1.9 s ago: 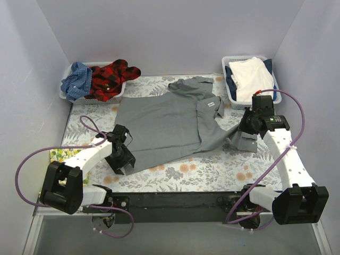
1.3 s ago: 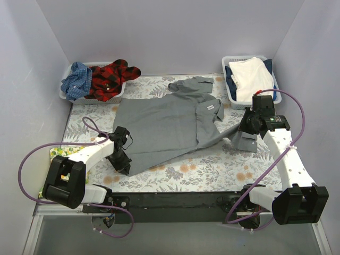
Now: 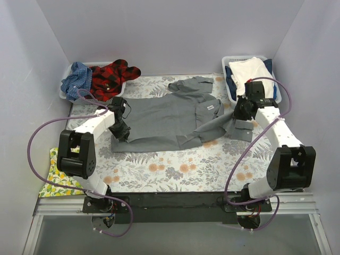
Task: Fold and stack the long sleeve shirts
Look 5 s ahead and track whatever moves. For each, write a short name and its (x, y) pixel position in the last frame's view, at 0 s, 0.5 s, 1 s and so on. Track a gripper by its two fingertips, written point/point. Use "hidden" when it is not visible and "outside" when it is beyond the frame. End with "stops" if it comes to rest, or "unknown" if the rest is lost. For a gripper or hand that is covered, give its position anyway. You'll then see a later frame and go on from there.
grey long sleeve shirt: (175, 118) (175, 118) (175, 118) (175, 118) (174, 118) (174, 118) (174, 118) (170, 119) stops
robot's left gripper: (124, 140)/(126, 139) (116, 133)/(123, 127) (125, 131)/(135, 124) (127, 131)/(137, 126) (126, 132)/(137, 126) (126, 132)/(137, 127) (126, 129)/(137, 124) (119, 123)/(131, 116) (98, 120)/(108, 109) (102, 122)/(112, 111) (119, 134)/(130, 125)
robot's right gripper: (235, 117)/(235, 117) (228, 107)/(231, 108) (233, 115)/(244, 119) (240, 135)/(250, 139) (241, 134)/(246, 136) (250, 139)/(250, 139) (256, 106)/(256, 106) (188, 94)/(188, 94) (151, 113)/(151, 113) (144, 123)/(150, 117) (192, 104)/(201, 102)

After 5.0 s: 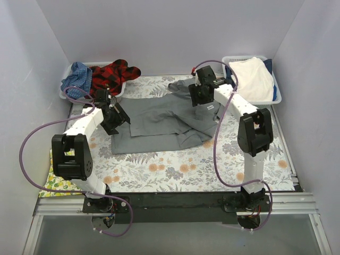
grey long sleeve shirt: (168, 119) (168, 119) (168, 120) (171, 122) (173, 124) (180, 130) (181, 131) (181, 132) (182, 133) (184, 136) (186, 138)
robot's left gripper: (118, 132)/(129, 123) (120, 143)/(131, 135) (119, 144)/(131, 136) (119, 144)/(130, 136) (119, 144)/(130, 136) (119, 145)/(130, 136) (118, 144)/(129, 136) (118, 144)/(129, 135) (119, 144)/(129, 135) (119, 145)/(130, 136) (117, 136)/(129, 126)
robot's right gripper: (192, 106)/(201, 103) (193, 108)/(202, 106) (200, 110)/(205, 109) (213, 118)/(213, 118) (231, 130)/(231, 130) (241, 153)/(241, 153) (242, 141)/(254, 146) (231, 136)/(243, 139) (238, 143)/(238, 143) (245, 163)/(245, 163) (249, 149)/(254, 151)

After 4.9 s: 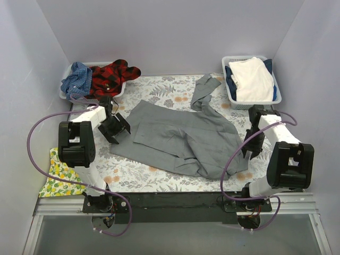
grey long sleeve shirt: (186, 138) (186, 138) (186, 138) (181, 134) (179, 132) (177, 131) (176, 131) (176, 131) (174, 131) stops
robot's left gripper: (118, 143)/(129, 133) (120, 121)/(132, 112) (142, 114)/(154, 108) (137, 114)/(149, 108) (131, 115)/(144, 110) (126, 116)/(140, 110) (126, 148)/(140, 141) (125, 148)/(138, 139) (122, 150)/(135, 140) (118, 141)/(131, 133) (119, 152)/(132, 143)
robot's right gripper: (245, 157)/(250, 159) (246, 141)/(251, 142) (228, 146)/(232, 147) (222, 136)/(226, 137) (218, 129)/(223, 129) (225, 114)/(229, 114) (226, 144)/(230, 144) (225, 147)/(228, 148) (235, 141)/(238, 141) (217, 139)/(228, 141) (212, 148)/(222, 150)

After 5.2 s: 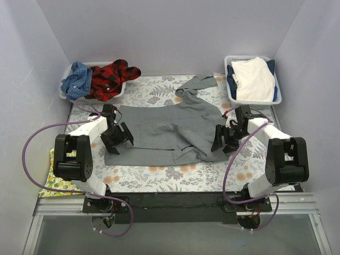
robot's left gripper: (119, 153)/(133, 144) (120, 157)/(133, 148) (120, 157)/(133, 148) (119, 157)/(132, 148) (115, 138)/(129, 129) (124, 139)/(132, 133) (128, 136)/(129, 136) (125, 124)/(125, 123) (124, 99)/(125, 98) (137, 72)/(138, 72) (143, 66)/(143, 66)
robot's right gripper: (212, 150)/(222, 152) (216, 153)/(216, 153) (225, 141)/(225, 141) (225, 133)/(225, 133) (223, 144)/(223, 144) (223, 145)/(223, 145) (223, 143)/(223, 143) (223, 143)/(223, 143) (224, 140)/(225, 141) (225, 126)/(229, 127) (206, 133)/(210, 133)

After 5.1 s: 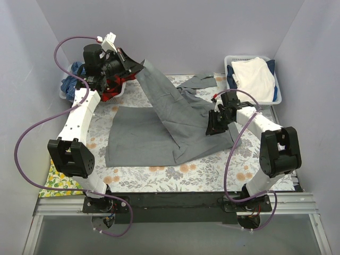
grey long sleeve shirt: (172, 126) (172, 126) (172, 129) (172, 131) (172, 131) (172, 131) (172, 131) (174, 131) (176, 133) stops
robot's left gripper: (143, 66)/(143, 66) (142, 68)/(143, 67) (146, 74)/(147, 73) (155, 91)/(156, 90) (145, 131)/(148, 129) (142, 143)/(146, 141) (141, 153)/(144, 151) (142, 154)/(145, 152) (142, 154)/(146, 151) (144, 123)/(152, 116) (152, 117)/(161, 113)
robot's right gripper: (206, 133)/(210, 134) (210, 139)/(214, 139) (214, 143)/(217, 144) (223, 154)/(226, 155) (227, 135)/(232, 136) (222, 135)/(228, 136) (222, 138)/(222, 138) (232, 144)/(232, 144) (234, 161)/(236, 161) (237, 138)/(243, 139) (231, 135)/(236, 136)

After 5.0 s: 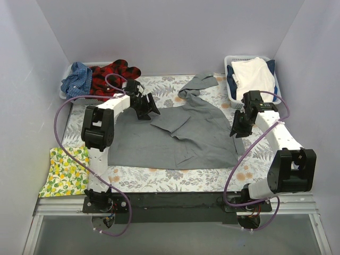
robot's left gripper: (151, 119)/(160, 114) (157, 114)/(163, 111) (159, 117)/(167, 114) (161, 117)/(169, 116) (162, 117)/(163, 117) (157, 121)/(160, 121) (155, 123)/(159, 123) (156, 122)/(158, 122) (157, 118)/(158, 118) (161, 87)/(162, 87) (162, 90)/(163, 90)
robot's right gripper: (231, 135)/(236, 136) (230, 135)/(235, 136) (230, 135)/(234, 136) (230, 134)/(234, 135) (229, 134)/(233, 135) (228, 133)/(232, 134) (228, 133)/(232, 134) (227, 133)/(231, 134) (225, 133)/(228, 134) (207, 133)/(211, 134) (208, 131)/(218, 130)

